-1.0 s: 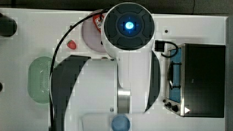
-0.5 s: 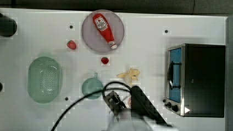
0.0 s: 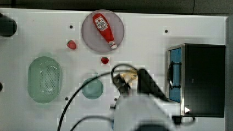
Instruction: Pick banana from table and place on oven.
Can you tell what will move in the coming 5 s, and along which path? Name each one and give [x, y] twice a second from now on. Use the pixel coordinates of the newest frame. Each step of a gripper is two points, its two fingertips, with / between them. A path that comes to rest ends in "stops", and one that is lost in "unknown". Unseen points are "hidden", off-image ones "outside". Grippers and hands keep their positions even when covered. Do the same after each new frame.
peeled yellow banana: [129, 76] hidden hidden hidden hidden hidden hidden [146, 74] hidden hidden hidden
gripper: [137, 105]/[122, 83] [133, 94]/[123, 79] [129, 88]/[120, 75] [130, 83]/[122, 71] [130, 81]/[125, 74] [128, 78]/[124, 73] [129, 75]/[124, 67] [143, 68]/[137, 59] [190, 75]/[184, 67] [213, 84]/[208, 78] [220, 87]/[212, 76]

